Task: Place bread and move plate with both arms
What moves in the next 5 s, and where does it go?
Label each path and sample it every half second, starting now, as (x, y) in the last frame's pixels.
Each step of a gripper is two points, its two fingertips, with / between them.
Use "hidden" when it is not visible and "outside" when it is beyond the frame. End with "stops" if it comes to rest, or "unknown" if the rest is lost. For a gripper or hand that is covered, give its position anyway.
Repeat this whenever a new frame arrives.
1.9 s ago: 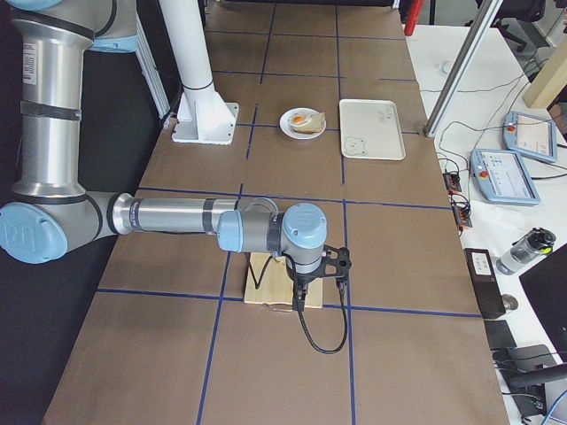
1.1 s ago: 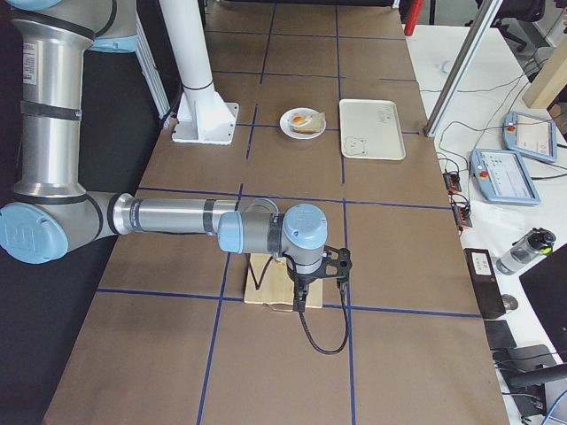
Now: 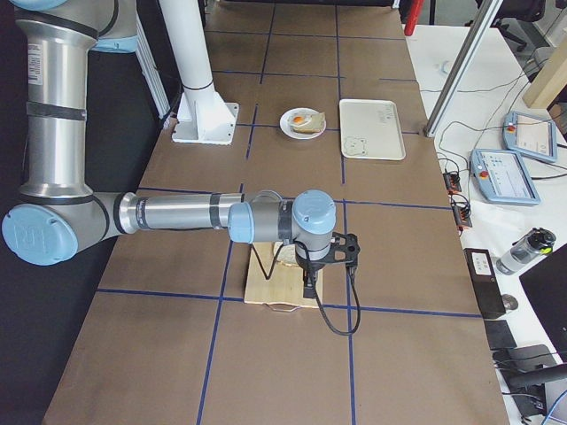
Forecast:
robot's left gripper: (320, 1)/(319, 7) (320, 20)/(319, 26) (317, 34)/(317, 40) (316, 41)/(318, 45) (316, 42)/(317, 46) (316, 42)/(318, 46) (316, 43)/(317, 47) stops
robot's right gripper: (316, 254)/(316, 285) (319, 243)/(320, 272) (306, 236)/(303, 262) (299, 245)/(295, 269) (298, 252)/(294, 273) (297, 258)/(294, 272) (296, 264)/(296, 266) (299, 257)/(299, 258) (314, 220)/(314, 221) (330, 152)/(330, 153) (314, 111)/(313, 112)

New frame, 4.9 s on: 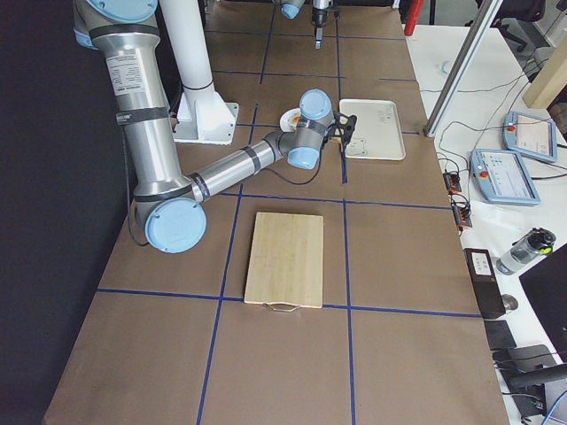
robot's left gripper: (314, 46)/(315, 51) (313, 46)/(314, 51) (313, 47)/(314, 51) (314, 52)/(316, 56) (315, 63)/(317, 65) (308, 80)/(311, 80) (302, 95)/(303, 94) (300, 105)/(301, 105) (297, 113)/(298, 113) stops
robot's right gripper: (320, 117)/(320, 118) (304, 115)/(304, 116) (302, 124)/(301, 125) (311, 114)/(306, 129) (331, 115)/(325, 135) (328, 133)/(328, 152) (324, 147)/(327, 165) (323, 150)/(326, 169) (322, 154)/(325, 172) stops

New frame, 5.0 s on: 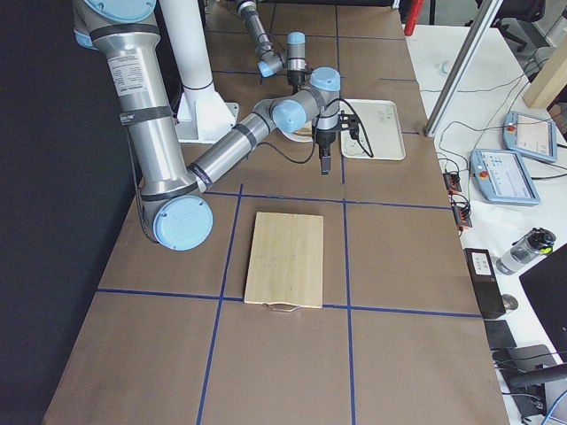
slice of bread: (307, 120) (323, 114) (340, 107) (357, 104) (371, 113) (373, 114) stops
white plate with toast and egg: (303, 125) (321, 118) (338, 112) (355, 109) (370, 118) stops
robot's left gripper: (296, 116)/(296, 116) (302, 112)/(302, 111) (319, 102)/(320, 102) (339, 101)/(339, 100) (351, 111)/(352, 111) (356, 115)/(357, 114) (349, 107)/(357, 103) (354, 68)/(364, 66) (356, 29)/(363, 29) outside/(362, 2) outside
robot's right gripper: (322, 155)/(324, 174) (324, 157)/(326, 176) (321, 182)/(324, 201) (323, 219)/(333, 242) (315, 231)/(323, 257) (312, 237)/(320, 263) (314, 236)/(322, 263) (314, 237)/(322, 264) (313, 242)/(320, 269) (313, 245)/(319, 272) (313, 248)/(319, 276)

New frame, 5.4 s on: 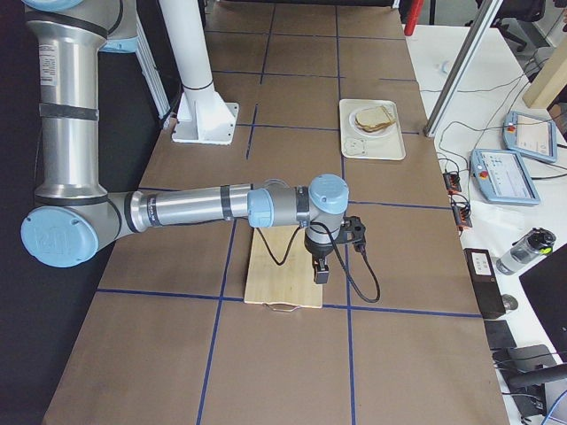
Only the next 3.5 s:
robot's right gripper: (313, 252)/(317, 280) (311, 257)/(315, 286) (310, 266)/(312, 296) (305, 281)/(303, 313) (299, 273)/(293, 305) stops

